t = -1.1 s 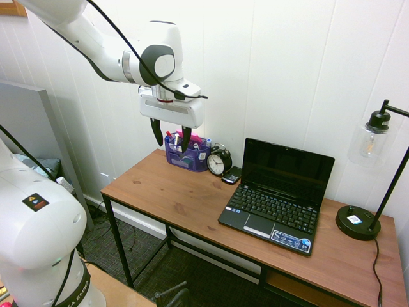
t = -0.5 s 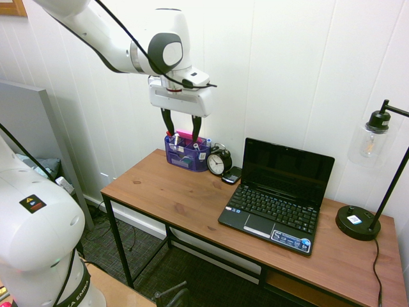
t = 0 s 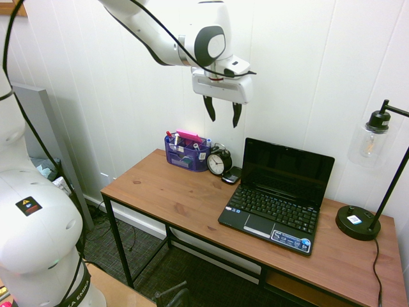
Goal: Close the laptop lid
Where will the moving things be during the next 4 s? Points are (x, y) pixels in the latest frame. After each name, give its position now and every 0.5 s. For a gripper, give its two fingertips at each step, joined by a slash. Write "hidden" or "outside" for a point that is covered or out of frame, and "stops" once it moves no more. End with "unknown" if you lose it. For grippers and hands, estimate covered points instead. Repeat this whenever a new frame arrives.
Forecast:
black laptop: (277, 196) (277, 196) (277, 196) (277, 196) (277, 196) (277, 197) (275, 205) (271, 216) (270, 218)
gripper: (236, 126)/(217, 120) (263, 132)/(244, 125) (277, 138)/(259, 129) (286, 146)/(268, 136) (288, 152)/(275, 143) (288, 155)/(283, 152) (287, 174)/(287, 174) (286, 194)/(286, 194) (281, 213)/(281, 213)

